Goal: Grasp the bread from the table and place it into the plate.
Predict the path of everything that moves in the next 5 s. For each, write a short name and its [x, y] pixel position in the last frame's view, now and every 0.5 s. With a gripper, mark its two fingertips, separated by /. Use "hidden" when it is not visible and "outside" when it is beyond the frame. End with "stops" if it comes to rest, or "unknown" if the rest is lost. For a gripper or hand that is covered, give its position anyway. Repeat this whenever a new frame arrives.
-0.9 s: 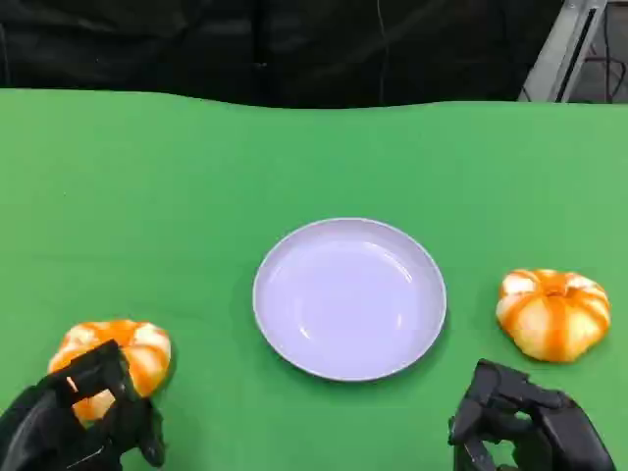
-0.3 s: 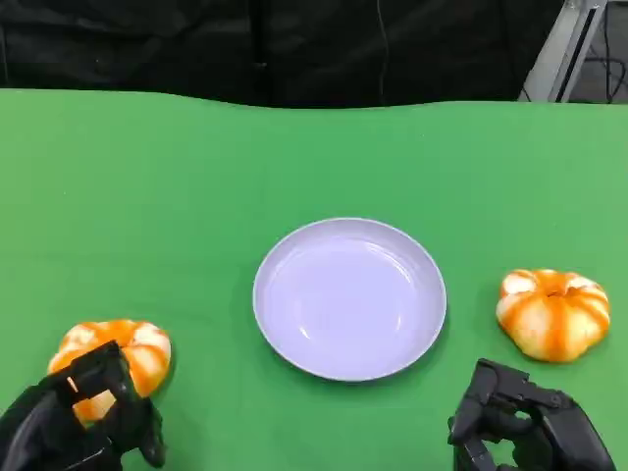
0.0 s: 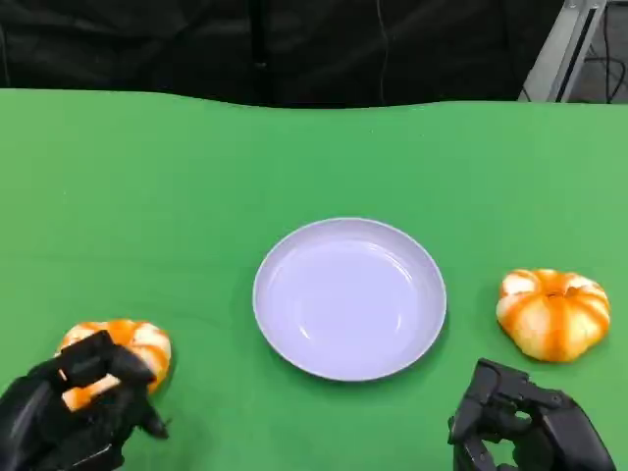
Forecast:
orange-striped bread bun: [110, 369] [110, 369] [110, 369] [113, 364] [116, 360] [121, 344] [130, 310] [182, 259] [293, 232] [349, 261] [354, 295]
left gripper: [165, 435]/[153, 379] [164, 419]/[171, 339] [123, 423]/[137, 326] [127, 416]/[138, 326] [132, 409]/[138, 327] [139, 391]/[140, 315] [151, 358]/[144, 286] [200, 310]/[194, 238] [305, 284]/[308, 212] [360, 308]/[366, 241] [350, 337]/[373, 272]

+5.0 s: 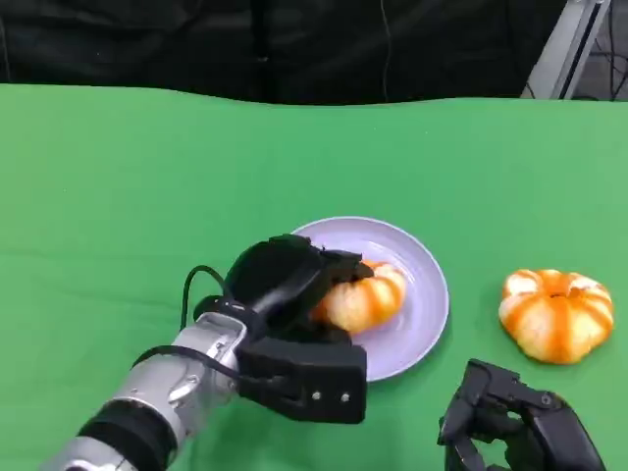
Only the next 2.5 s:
orange-striped bread bun: [354, 295] [357, 304] [357, 308] stops
left gripper: [350, 337]/[373, 272] [348, 332]/[369, 232] [317, 317]/[342, 252] [235, 384]/[245, 325] [167, 457]/[165, 392] [153, 469]/[154, 410]

